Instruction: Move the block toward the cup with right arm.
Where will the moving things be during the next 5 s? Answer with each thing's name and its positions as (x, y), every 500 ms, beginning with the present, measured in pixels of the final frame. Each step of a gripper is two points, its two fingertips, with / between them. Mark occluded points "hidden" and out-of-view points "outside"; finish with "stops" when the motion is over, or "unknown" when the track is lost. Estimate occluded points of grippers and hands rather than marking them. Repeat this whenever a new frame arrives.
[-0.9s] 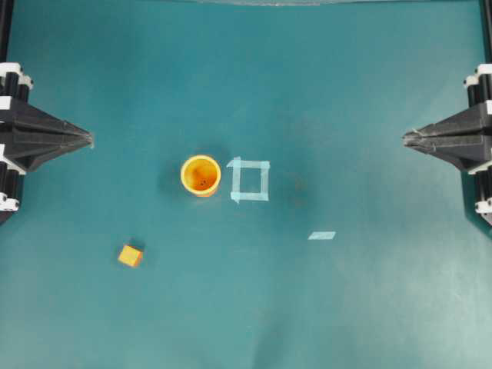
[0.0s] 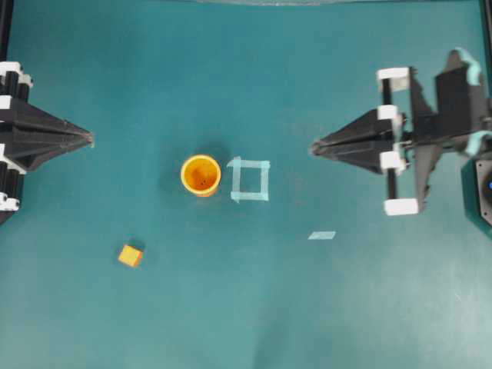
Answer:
orange block: (131, 256) (131, 256) (131, 256) (131, 256) (131, 256) (130, 256) (129, 256) (134, 253) (140, 241) (147, 228) (163, 199)
robot's right gripper: (320, 165)/(319, 146) (264, 199)/(261, 151) (204, 233)/(202, 176) (155, 263)/(161, 211) (131, 283)/(138, 234) (121, 293)/(132, 247) (122, 293)/(132, 248) (123, 290)/(131, 247) (128, 284)/(134, 248) (132, 260)/(137, 220) (160, 224)/(167, 185)

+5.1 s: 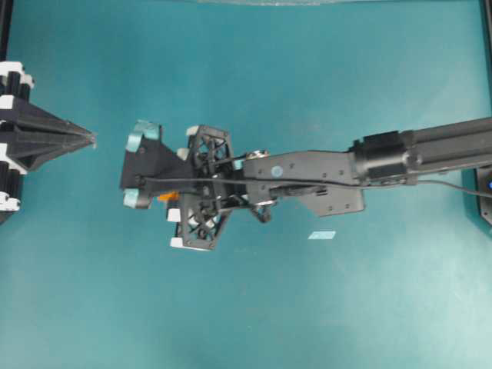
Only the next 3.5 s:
orange block: (168, 189) (193, 164) (196, 156) stops
robot's right gripper: (167, 219)/(173, 181) (188, 202)/(199, 166) (188, 183)/(201, 148) stops

